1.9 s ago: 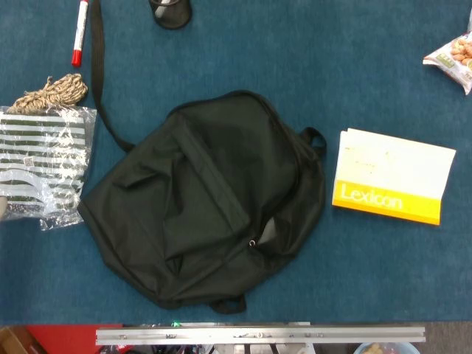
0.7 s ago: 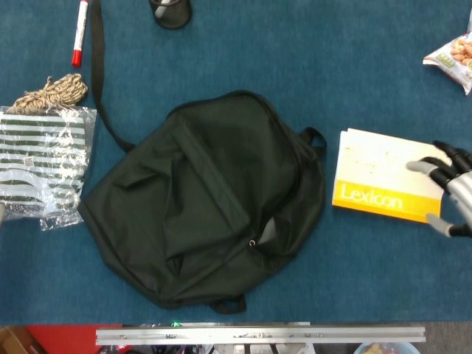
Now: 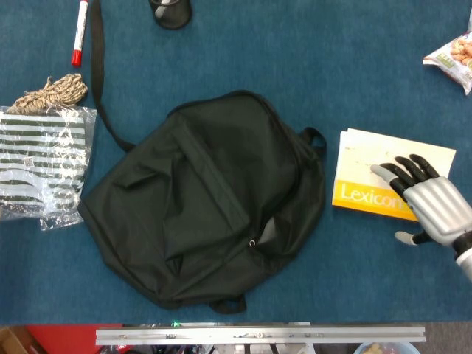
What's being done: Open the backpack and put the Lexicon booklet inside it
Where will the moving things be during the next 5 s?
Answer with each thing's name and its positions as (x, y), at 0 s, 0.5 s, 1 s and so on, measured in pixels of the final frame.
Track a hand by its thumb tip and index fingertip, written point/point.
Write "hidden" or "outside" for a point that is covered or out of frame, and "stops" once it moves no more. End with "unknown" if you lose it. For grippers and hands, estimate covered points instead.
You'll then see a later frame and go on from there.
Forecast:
white and yellow Lexicon booklet: (392, 176) (392, 176) (391, 176) (391, 165) (393, 150) (399, 133) (402, 128) (413, 137) (430, 121) (449, 100) (457, 94)
red and white eraser: hidden hidden hidden hidden (373, 173) (373, 173) (374, 175) (376, 187) (377, 192) stops
left robot hand: outside outside outside outside outside (3, 208)/(0, 157) (6, 209)/(4, 158) (12, 206)/(13, 154) (43, 197)/(56, 147) (110, 194)/(141, 151) (166, 198)/(212, 163)
right robot hand: (397, 235)/(372, 168) (393, 227)/(369, 163) (387, 219)/(364, 156) (383, 206)/(363, 153) (393, 179)/(373, 141) (415, 155)/(398, 125) (427, 140)/(414, 124) (441, 131)/(433, 116) outside outside outside

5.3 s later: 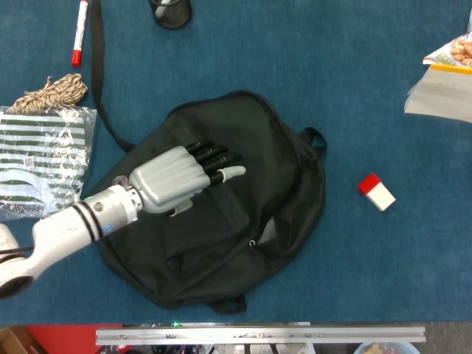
white and yellow Lexicon booklet: (457, 94) (458, 93) (459, 91) (459, 90) (461, 89) (463, 89) (465, 89) (463, 90) (439, 98) (387, 107) (345, 111)
left robot hand: (190, 202)/(243, 170) (214, 201)/(266, 172) (233, 203)/(286, 175) (246, 201)/(297, 174) (252, 192)/(298, 166) (256, 194)/(298, 170) (259, 196)/(290, 176) (254, 190)/(273, 174) (236, 178)/(253, 160) (215, 174)/(232, 154) (205, 178)/(222, 158)
right robot hand: outside outside outside outside outside outside outside outside outside (429, 93)/(422, 78) (382, 95)/(377, 80)

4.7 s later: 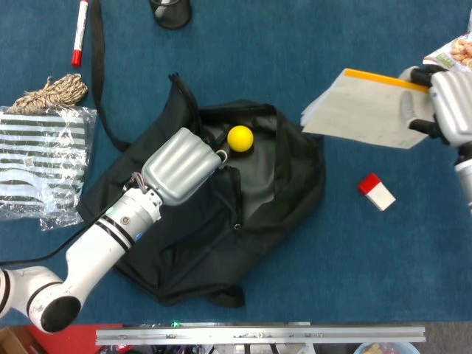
white and yellow Lexicon booklet: (366, 108) (331, 113) (312, 117) (299, 118) (272, 131) (249, 141) (243, 145) (246, 150) (235, 156) (223, 166) (219, 168)
left robot hand: (207, 176)/(224, 156) (204, 179)/(221, 159) (204, 182)/(221, 162) (205, 185)/(222, 165) (206, 186)/(224, 165) (209, 189)/(227, 168) (208, 188)/(226, 166) (207, 185)/(226, 164) (206, 185)/(224, 163) (200, 182)/(218, 159) (197, 179)/(214, 157)
right robot hand: (406, 94)/(400, 78) (366, 97)/(361, 81) (346, 102)/(344, 86) (332, 104)/(332, 89) (303, 115)/(303, 101) (273, 125)/(273, 110) (264, 127)/(264, 113) (268, 131)/(267, 117) (257, 137)/(256, 123) (241, 145)/(240, 130) (235, 149)/(230, 127)

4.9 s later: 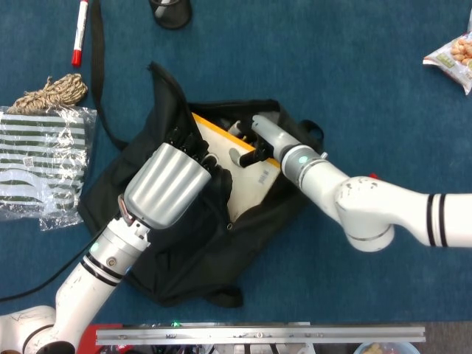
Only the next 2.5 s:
white and yellow Lexicon booklet: (220, 170) (218, 161) hidden hidden hidden hidden
black backpack: (198, 190) (198, 190) (203, 192) (206, 196) stops
left robot hand: (197, 179)/(215, 158) (197, 178)/(214, 156) (211, 182)/(246, 142) (213, 183)/(257, 131) (168, 166)/(201, 107) (87, 154)/(101, 92)
right robot hand: (232, 150)/(229, 132) (243, 144)/(238, 107) (289, 113)/(285, 67) (334, 88)/(328, 41) (391, 85)/(379, 48) outside

